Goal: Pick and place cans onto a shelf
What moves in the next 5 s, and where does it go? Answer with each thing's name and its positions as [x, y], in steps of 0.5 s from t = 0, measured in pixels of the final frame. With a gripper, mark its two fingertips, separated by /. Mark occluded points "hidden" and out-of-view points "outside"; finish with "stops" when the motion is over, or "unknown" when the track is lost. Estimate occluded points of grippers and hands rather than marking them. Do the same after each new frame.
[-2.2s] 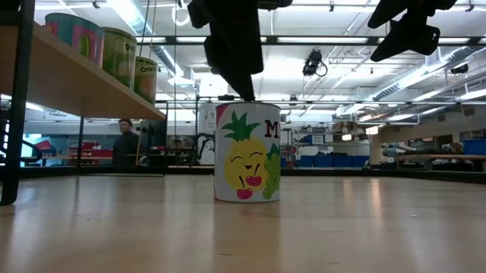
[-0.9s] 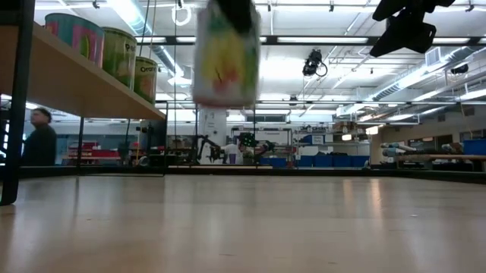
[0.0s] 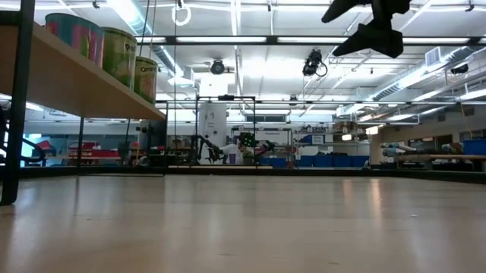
white mixed fruit can with pineapple drawing: hidden [17, 2] [28, 5] [26, 5] [22, 4] stops
robot's left gripper: outside outside outside outside outside outside outside outside outside [197, 8]/[198, 7] outside
robot's right gripper: [324, 24]/[335, 54] [317, 32]/[330, 60] [315, 37]/[328, 63] [314, 38]/[327, 64] [314, 37]/[328, 64] [306, 8]/[314, 42] outside outside outside outside outside

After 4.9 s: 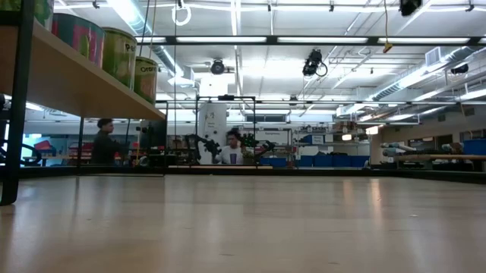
robot's right gripper: outside [408, 1]/[405, 4] outside [386, 17]/[384, 20] [383, 27]/[381, 31] [404, 20]/[400, 24] [393, 26]/[389, 30] [394, 25]/[390, 30] [394, 25]/[390, 29] [394, 25]/[390, 29] [387, 37]/[384, 40]

